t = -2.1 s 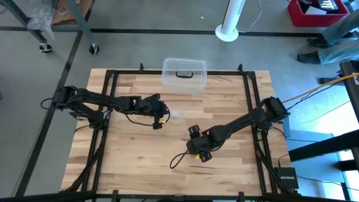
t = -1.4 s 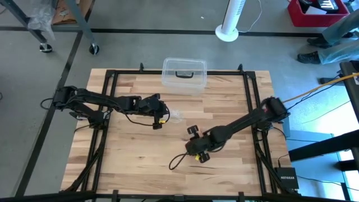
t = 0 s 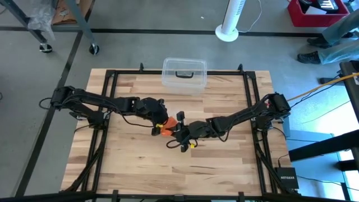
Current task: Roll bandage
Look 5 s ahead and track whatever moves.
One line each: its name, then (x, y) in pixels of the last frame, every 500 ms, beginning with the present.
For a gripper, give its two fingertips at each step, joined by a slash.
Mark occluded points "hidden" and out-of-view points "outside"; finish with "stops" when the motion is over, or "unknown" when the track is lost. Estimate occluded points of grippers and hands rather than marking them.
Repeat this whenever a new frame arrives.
orange bandage: (168, 126) (168, 126) (172, 124) (179, 117) (181, 113) (181, 116) (179, 119) (177, 120) (178, 124) (178, 129) (178, 132)
clear zip bag: (169, 118) (169, 117) (172, 114) (174, 111) (178, 107) (178, 110) (177, 115) (177, 119) (177, 124) (177, 129) (177, 132)
robot's right gripper: (166, 132)/(166, 130) (166, 132)/(165, 130) (171, 125)/(171, 123) (175, 117)/(176, 115) (178, 110)/(179, 108) (178, 113)/(179, 111) (177, 126)/(178, 120) (177, 129)/(179, 120) (191, 130)/(191, 120) (185, 133)/(185, 124) (187, 130)/(187, 129)

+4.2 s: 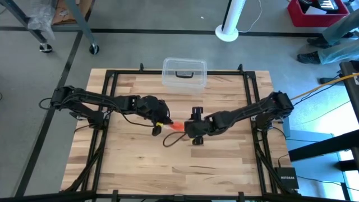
orange bandage: (178, 126) (178, 130) (178, 132) (179, 134) (179, 134) (180, 134) (179, 134) (182, 134) (186, 134) stops
clear zip bag: (177, 127) (177, 130) (178, 132) (179, 133) (179, 133) (179, 133) (179, 133) (181, 133) (184, 131) stops
robot's left gripper: (173, 123)/(173, 123) (173, 123)/(173, 123) (173, 123)/(173, 123) (175, 120)/(175, 123) (174, 121)/(174, 123) (174, 121)/(174, 123) (174, 121)/(174, 123) (174, 121)/(174, 123) (165, 119)/(165, 121) (170, 122)/(170, 124) (172, 122)/(172, 125)
robot's right gripper: (189, 129)/(190, 120) (184, 131)/(184, 124) (191, 130)/(191, 129) (200, 132)/(200, 131) (202, 139)/(202, 132) (193, 135)/(195, 128) (190, 140)/(191, 133) (188, 135)/(188, 135) (194, 134)/(194, 134) stops

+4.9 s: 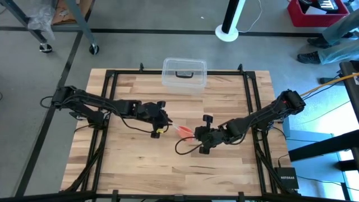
robot's right gripper: (194, 133)/(194, 133) (194, 133)/(194, 133) (203, 133)/(203, 131) (177, 127)/(178, 122) (173, 125)/(173, 120) (174, 123)/(174, 122) (178, 125)/(178, 125) (175, 127)/(176, 119) (174, 124)/(175, 119) (174, 122)/(174, 121) (179, 125)/(179, 124)

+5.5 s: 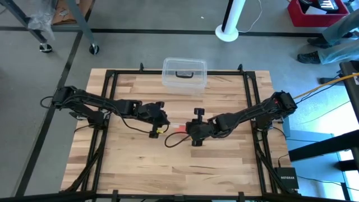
clear lid with black handle: (185, 72) (185, 72) (185, 72) (185, 72) (185, 72) (185, 72) (185, 72) (185, 72) (184, 69) (185, 68) (190, 81)
robot's left gripper: (169, 123)/(169, 123) (166, 121)/(166, 121) (167, 113)/(167, 116) (161, 102)/(163, 107) (155, 73)/(159, 78) (158, 71)/(161, 73) (161, 73)/(165, 75) (163, 74)/(166, 76) (163, 72)/(166, 74) (162, 72)/(165, 75) (164, 74)/(167, 78)
robot's right gripper: (188, 126)/(188, 125) (199, 128)/(199, 127) (197, 118)/(198, 111) (205, 87)/(210, 80) (207, 75)/(212, 73) (206, 75)/(210, 74) (205, 75)/(209, 74) (203, 76)/(207, 75) (202, 76)/(206, 75) (199, 75)/(202, 74) (196, 77)/(199, 75)

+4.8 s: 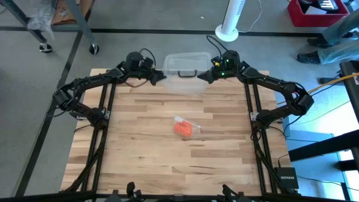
orange bandage: (183, 128) (183, 136) (183, 144) (183, 144) (183, 144) (185, 130) (187, 115) (189, 102) (192, 89) (194, 76) (193, 80)
clear zip bag: (186, 127) (186, 135) (186, 143) (186, 143) (186, 143) (186, 128) (187, 113) (190, 100) (193, 87) (196, 74) (195, 78)
clear lid with black handle: (187, 68) (195, 101) (203, 134) stops
robot's left gripper: (163, 74)/(166, 77) (167, 78)/(169, 82) (169, 97)/(169, 105) (171, 105)/(171, 114) (168, 108)/(168, 117) stops
robot's right gripper: (198, 75)/(201, 74) (192, 84)/(194, 82) (194, 109)/(195, 104) (196, 142)/(196, 134) (191, 141)/(191, 134) (191, 136)/(191, 135) (191, 119)/(191, 118) (199, 66)/(199, 66) (197, 68)/(198, 67) (200, 74)/(200, 74) (197, 77)/(198, 77)

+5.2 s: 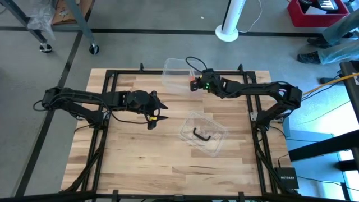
clear lid with black handle: (204, 134) (204, 134) (204, 134) (204, 134) (204, 134) (205, 134) (205, 133) (206, 133) (205, 116) (202, 95) (200, 88)
robot's left gripper: (168, 109)/(168, 117) (168, 109)/(168, 117) (166, 112)/(167, 120) (174, 120)/(173, 128) (183, 130)/(180, 138) (185, 128)/(181, 135) (186, 126)/(183, 133) (186, 124)/(183, 131) (183, 119)/(181, 127) (185, 111)/(186, 121) (187, 93)/(192, 102)
robot's right gripper: (196, 78)/(199, 78) (193, 73)/(198, 70) (205, 128)/(206, 121) (211, 131)/(214, 125) (212, 123)/(214, 119) (211, 125)/(214, 122) (209, 129)/(210, 126) (205, 126)/(205, 125) (204, 113)/(204, 113) (207, 97)/(207, 97) (200, 96)/(200, 95)

